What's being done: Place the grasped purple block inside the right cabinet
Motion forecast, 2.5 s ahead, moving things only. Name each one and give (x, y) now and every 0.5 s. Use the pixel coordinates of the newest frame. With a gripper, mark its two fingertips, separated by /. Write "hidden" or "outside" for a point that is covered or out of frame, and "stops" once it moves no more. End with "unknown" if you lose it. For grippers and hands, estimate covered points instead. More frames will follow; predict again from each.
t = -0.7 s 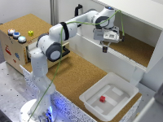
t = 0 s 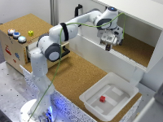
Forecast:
gripper: (112, 44)/(108, 43) (114, 45)/(110, 43) (114, 46)/(110, 46) (115, 46)/(112, 45) (117, 45)/(114, 44) (122, 45)/(119, 43)

